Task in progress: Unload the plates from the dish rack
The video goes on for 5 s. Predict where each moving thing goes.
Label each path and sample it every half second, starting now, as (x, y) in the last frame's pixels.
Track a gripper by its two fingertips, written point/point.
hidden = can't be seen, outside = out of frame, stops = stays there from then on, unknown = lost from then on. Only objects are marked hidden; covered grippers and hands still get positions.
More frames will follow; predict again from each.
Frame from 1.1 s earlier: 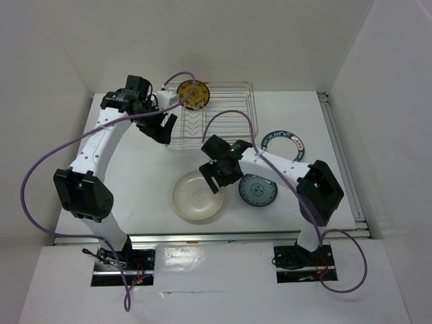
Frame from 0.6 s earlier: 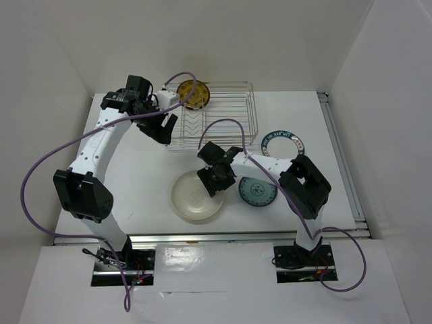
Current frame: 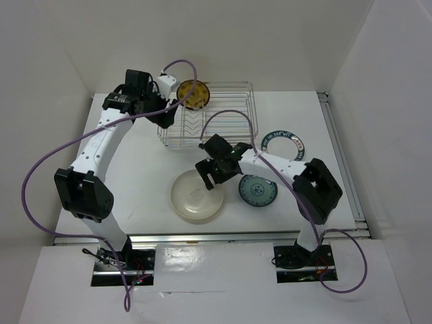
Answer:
yellow patterned plate: (193, 95) (193, 95) (193, 95) (196, 96) (201, 94) (203, 81) (208, 90) (211, 139) (213, 155) (214, 157) (236, 157)
robot's left gripper: (159, 112)/(174, 122) (174, 83)/(190, 94) (175, 78)/(188, 87) (185, 85)/(188, 87) (189, 89)/(189, 89) (189, 76)/(189, 76) (191, 77)/(191, 77) (200, 130)/(200, 130) (201, 141)/(201, 141) (201, 146)/(201, 146) (193, 139)/(203, 144)
robot's right gripper: (208, 187)/(224, 178) (218, 153)/(238, 148) (217, 139)/(236, 135) (217, 142)/(237, 139) (220, 144)/(239, 140) (230, 132)/(249, 133) (234, 112)/(249, 116) (228, 134)/(239, 137) (225, 142)/(236, 144) (225, 155)/(225, 155) (251, 153)/(252, 153)

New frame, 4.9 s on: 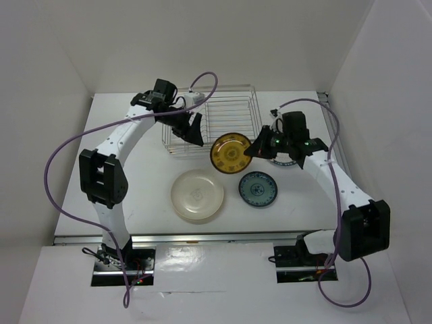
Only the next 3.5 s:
yellow patterned plate: (232, 153) (264, 180) (262, 188) (258, 188) stops
robot's left gripper: (195, 139)/(203, 144) (184, 136)/(195, 144) (177, 137)/(188, 144) (177, 138)/(188, 145) (156, 130)/(172, 137) (93, 131)/(118, 131) (83, 144)/(108, 141) (84, 145)/(109, 141)
robot's right gripper: (246, 153)/(246, 153) (277, 182)/(277, 182) (272, 188)/(275, 191) (265, 187)/(279, 198) (269, 167)/(288, 178) (316, 157)/(334, 173) (329, 170)/(345, 190) (325, 174)/(342, 195)

